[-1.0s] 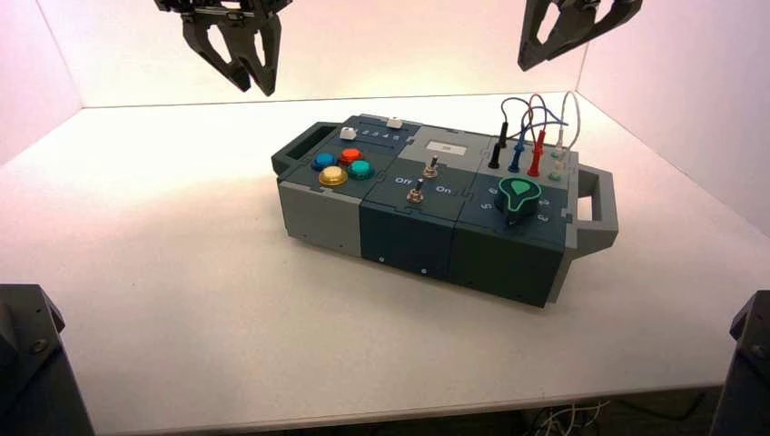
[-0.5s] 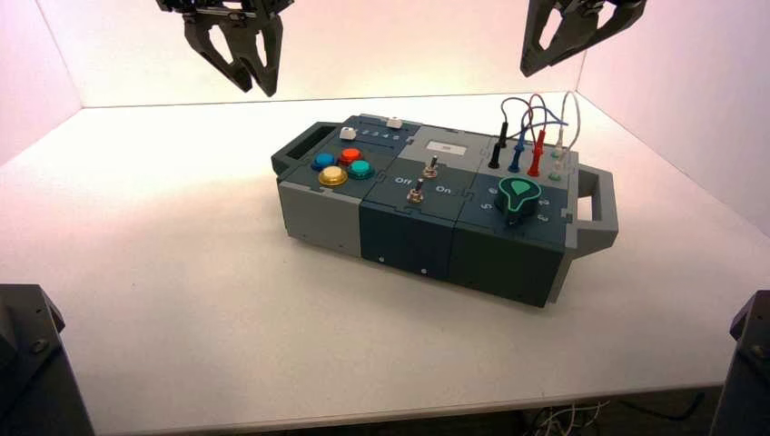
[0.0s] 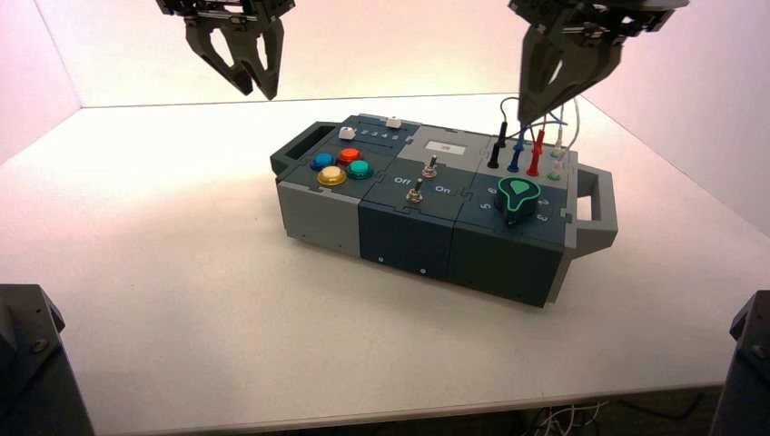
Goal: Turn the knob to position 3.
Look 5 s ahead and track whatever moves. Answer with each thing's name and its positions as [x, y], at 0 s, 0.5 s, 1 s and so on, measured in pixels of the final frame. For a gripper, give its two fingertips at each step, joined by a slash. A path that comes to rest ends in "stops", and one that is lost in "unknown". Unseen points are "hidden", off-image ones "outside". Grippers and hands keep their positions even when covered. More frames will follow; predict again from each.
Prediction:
robot's right gripper: [524, 113]/[527, 112] [504, 178]/[504, 177] [489, 191]/[489, 190] [492, 209]/[492, 209] [515, 227]/[515, 227] [524, 227]/[524, 227] [534, 215]/[534, 215] [541, 194]/[541, 194] [584, 29]/[584, 29] outside outside

